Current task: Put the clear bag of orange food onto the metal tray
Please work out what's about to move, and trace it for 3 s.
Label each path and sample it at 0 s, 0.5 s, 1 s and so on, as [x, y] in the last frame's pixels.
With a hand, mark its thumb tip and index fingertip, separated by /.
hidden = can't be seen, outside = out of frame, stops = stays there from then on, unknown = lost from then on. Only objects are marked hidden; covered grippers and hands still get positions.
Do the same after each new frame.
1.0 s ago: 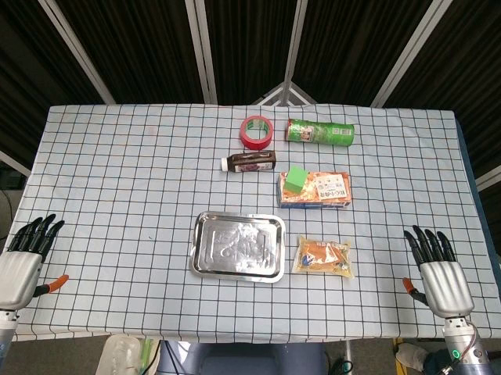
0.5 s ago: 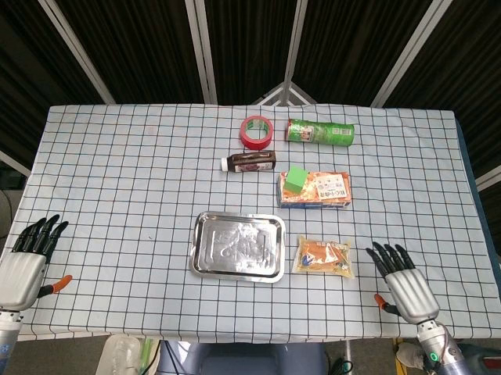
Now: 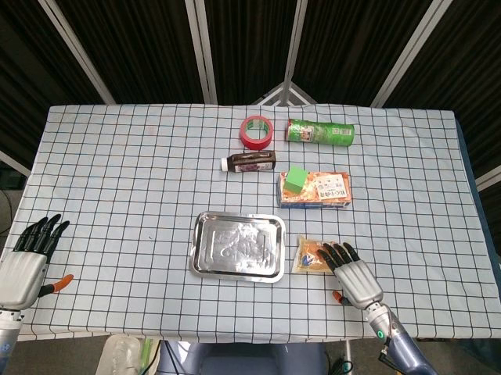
clear bag of orange food: [323, 256] [323, 256] [319, 262] [301, 262] [255, 266] [238, 254] [243, 252]
right robot hand: [334, 292]/[318, 251] [326, 279]/[311, 237] [321, 275]/[309, 244] [299, 271]/[287, 247] [250, 273]/[239, 252] [233, 261]/[222, 237] [240, 260]/[228, 219]

